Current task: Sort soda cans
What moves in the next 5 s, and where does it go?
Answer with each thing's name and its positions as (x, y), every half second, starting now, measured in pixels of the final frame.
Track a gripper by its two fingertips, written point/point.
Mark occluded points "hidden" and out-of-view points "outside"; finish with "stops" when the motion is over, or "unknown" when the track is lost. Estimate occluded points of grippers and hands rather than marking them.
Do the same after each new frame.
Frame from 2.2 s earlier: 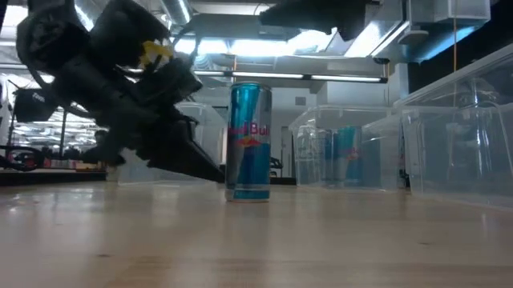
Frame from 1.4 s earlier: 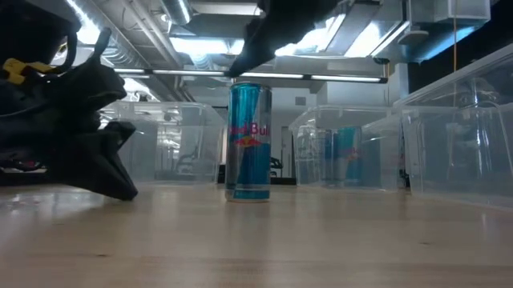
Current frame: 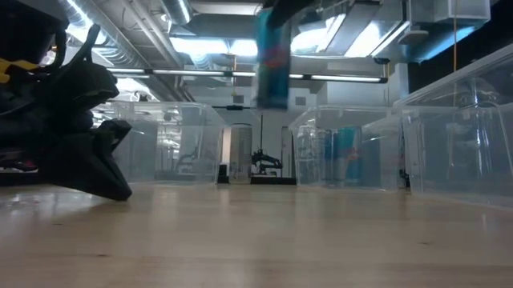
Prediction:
blue Red Bull can: (273, 58) (291, 85) (309, 111) (323, 136) (328, 153) (328, 157) stops
robot's left gripper: (120, 202)/(119, 202) (116, 203)/(116, 203) (109, 204)/(109, 205) (110, 204)/(109, 204) (111, 203)/(110, 204) (111, 203)/(110, 203) (111, 203)/(110, 203) (111, 203)/(110, 203) (113, 202)/(112, 202) (114, 201)/(113, 202) (127, 196)/(126, 197)
robot's right gripper: (267, 28)/(258, 31) (317, 30)/(309, 28) (313, 75)/(306, 73) (310, 110)/(305, 107) (316, 130)/(310, 126) (317, 132)/(311, 127) (314, 137)/(308, 132) (316, 137)/(309, 130) (316, 94)/(308, 90) (372, 84)/(360, 78) (397, 108)/(385, 103)

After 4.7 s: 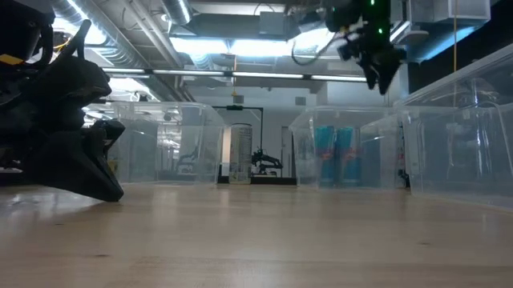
white and pink Celsius Peach Vibe can: (397, 158) (397, 158) (397, 158) (397, 158) (397, 158) (398, 142) (377, 90) (360, 42) (372, 14) hidden hidden
robot's left gripper: (113, 201)/(113, 202) (135, 194)/(135, 195) (147, 191)/(146, 192) (147, 191)/(146, 191) (147, 190)/(147, 191) (147, 191)/(147, 191) (143, 191)/(143, 192) (136, 192)/(135, 193) stops
robot's right gripper: (382, 94)/(371, 89) (398, 117)/(385, 112) (395, 122)/(383, 117) (398, 139)/(385, 136) (396, 139)/(387, 137) (400, 118)/(389, 117) (388, 63)/(378, 62) (378, 18)/(362, 22) outside outside outside

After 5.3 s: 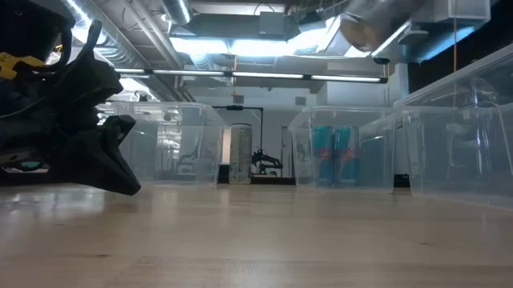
white and pink Celsius Peach Vibe can: (381, 10) (376, 32) (371, 46) (345, 59) (296, 106) (269, 132) (261, 123) (261, 121) (260, 127) (259, 134) (258, 140)
robot's right gripper: outside (398, 6)/(378, 3) (386, 16)/(365, 18) (366, 9)/(339, 11) (319, 83)/(288, 78) (290, 95)/(258, 86) (283, 88)/(255, 80) (279, 74)/(253, 67) (276, 99)/(250, 90) (283, 72)/(256, 65) (388, 19)/(344, 33)

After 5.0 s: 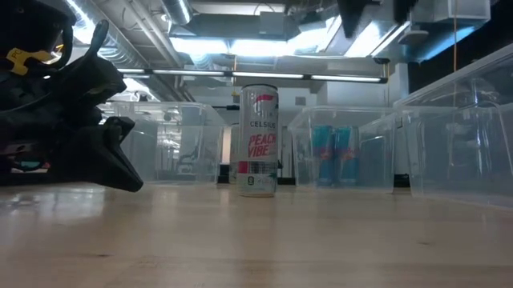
clear plastic bin: (477, 132) (477, 132) (472, 131) (462, 130) (450, 127) (438, 125) stops
robot's right gripper: (393, 23)/(348, 36) (428, 62)/(387, 71) (487, 87)/(438, 98) (453, 104)/(410, 112) (387, 100)/(360, 103) (360, 53)/(341, 63) (253, 16)/(246, 9) (251, 74)/(241, 75) (256, 95)/(244, 96) (258, 107)/(247, 108) (261, 109)/(249, 110)

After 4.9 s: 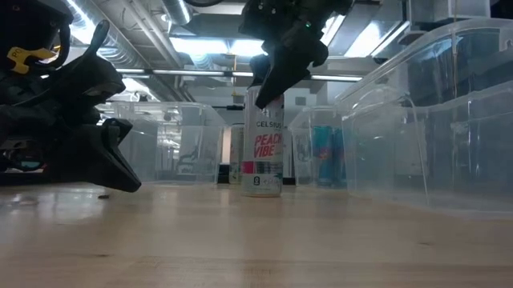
white and pink Celsius Peach Vibe can: (263, 141) (269, 140) (270, 140) (296, 74) (325, 21) (372, 28) (430, 69) (430, 96) (430, 122) (430, 143) (430, 144)
robot's right gripper: (260, 108)/(249, 109) (270, 118)/(258, 118) (269, 116)/(257, 116) (274, 50)/(263, 52) outside/(318, 1) outside (430, 47)/(409, 51) (426, 101)/(405, 100) (418, 122)/(395, 119) (423, 90)/(393, 94) outside/(374, 30)

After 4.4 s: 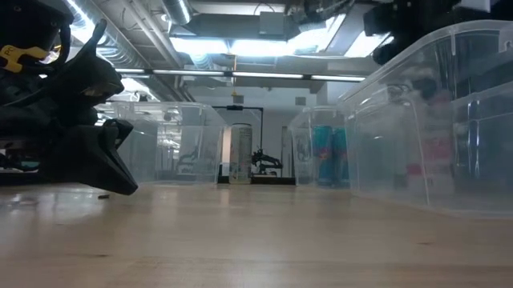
robot's right gripper: (423, 101)/(392, 104) (412, 25)/(378, 47) outside outside outside outside outside outside outside outside outside

